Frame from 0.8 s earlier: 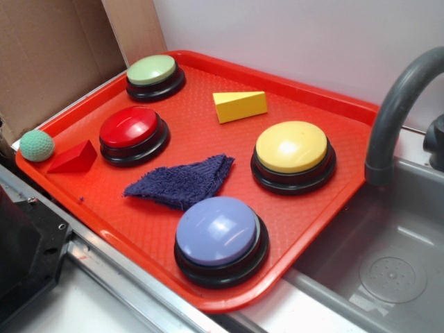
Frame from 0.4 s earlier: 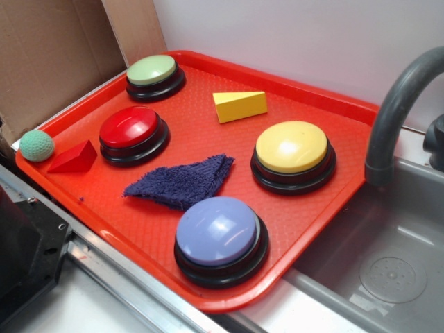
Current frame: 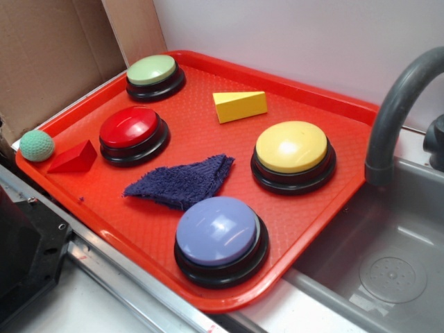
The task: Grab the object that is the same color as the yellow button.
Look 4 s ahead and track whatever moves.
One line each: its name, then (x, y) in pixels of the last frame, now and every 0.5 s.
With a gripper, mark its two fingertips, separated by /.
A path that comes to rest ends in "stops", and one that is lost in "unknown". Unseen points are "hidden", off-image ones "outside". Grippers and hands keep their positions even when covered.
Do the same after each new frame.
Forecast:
yellow wedge block: (240, 106) (240, 106) (240, 106) (240, 106) (240, 106) (239, 103) (232, 89) (225, 75) (221, 66)
robot's right gripper: outside outside outside (213, 59)/(217, 78) (215, 87)/(217, 109) (226, 92)/(229, 118) (227, 106)/(230, 129) (227, 109)/(229, 125) (161, 39)/(176, 51)

